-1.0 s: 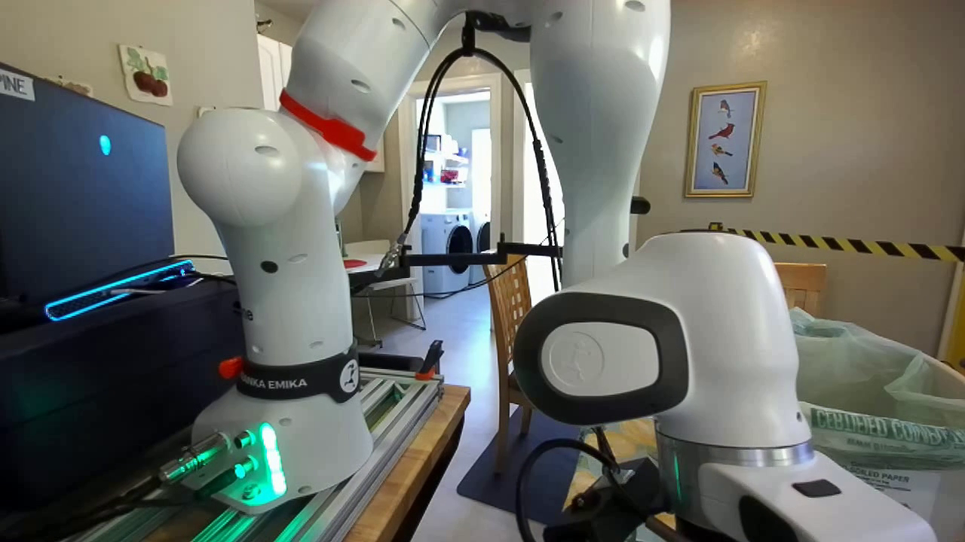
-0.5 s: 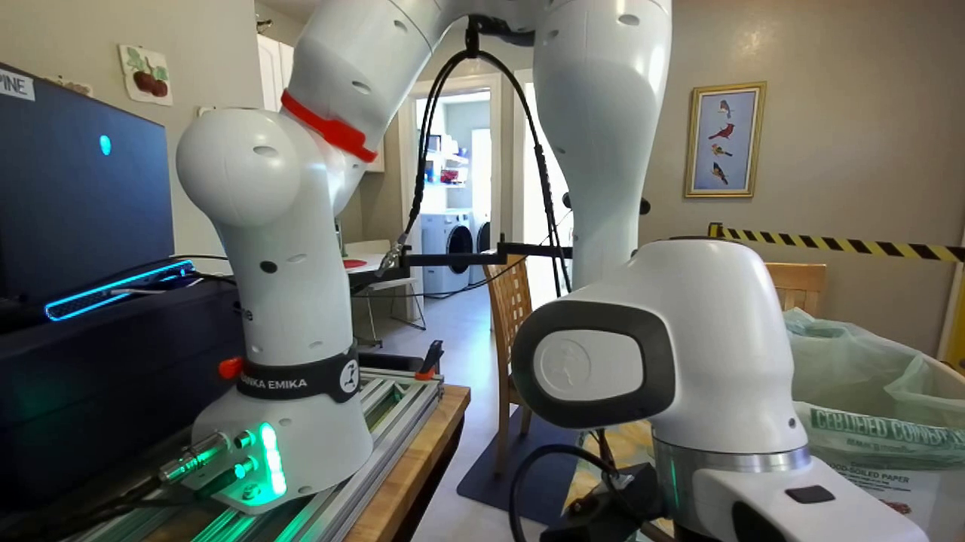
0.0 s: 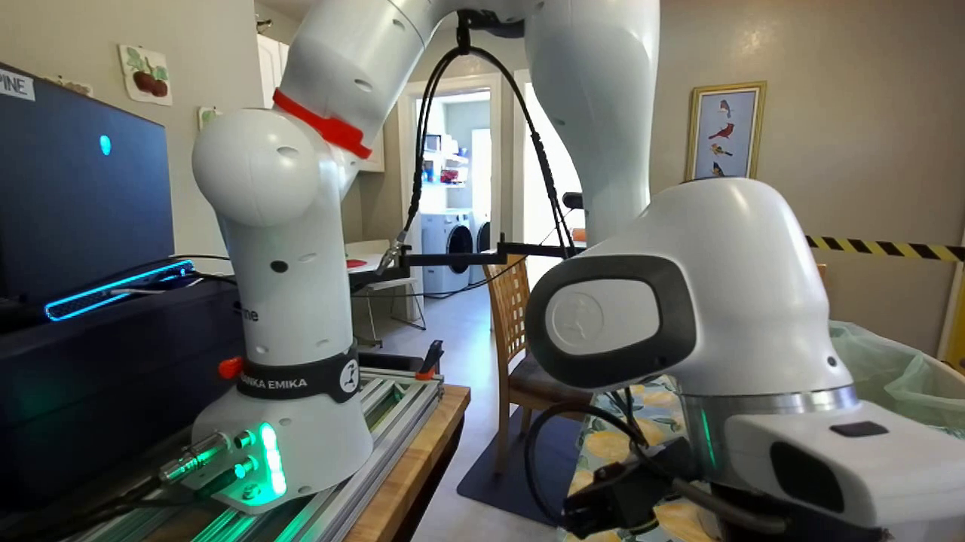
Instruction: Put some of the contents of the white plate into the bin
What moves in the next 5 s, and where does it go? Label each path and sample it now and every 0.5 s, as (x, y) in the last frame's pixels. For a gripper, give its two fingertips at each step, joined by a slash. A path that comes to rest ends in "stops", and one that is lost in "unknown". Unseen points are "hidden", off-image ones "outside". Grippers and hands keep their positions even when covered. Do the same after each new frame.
brown paper bag: hidden hidden (902, 534) (903, 493) (891, 415) (858, 367) (837, 391) (841, 388) (845, 386) (849, 375) (854, 350)
gripper: outside outside (952, 526)/(952, 525) (916, 413)/(915, 412) (858, 295)/(858, 295) (802, 241)/(802, 240) (778, 299)/(777, 298) (768, 342)/(768, 342) (795, 307)/(794, 307) (822, 265)/(822, 264) (842, 238)/(841, 238)

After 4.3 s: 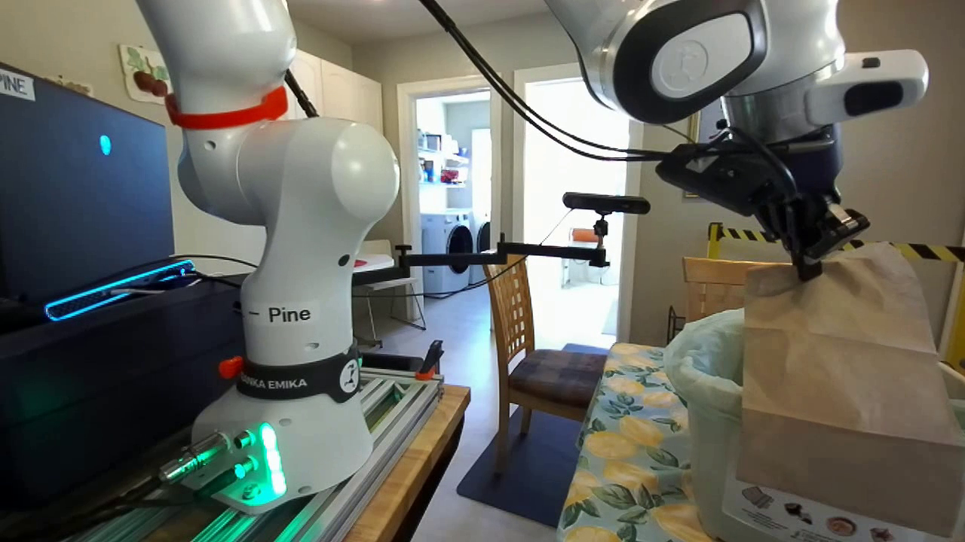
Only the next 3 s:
brown paper bag: (847, 384) (853, 358) (858, 333) (862, 311) (848, 353) (834, 394) (826, 419)
gripper: (811, 276)/(811, 276) (839, 247)/(838, 246) (831, 225)/(831, 225) (803, 230)/(802, 230) (791, 295)/(790, 295) (816, 357)/(783, 336) (900, 379)/(822, 340)

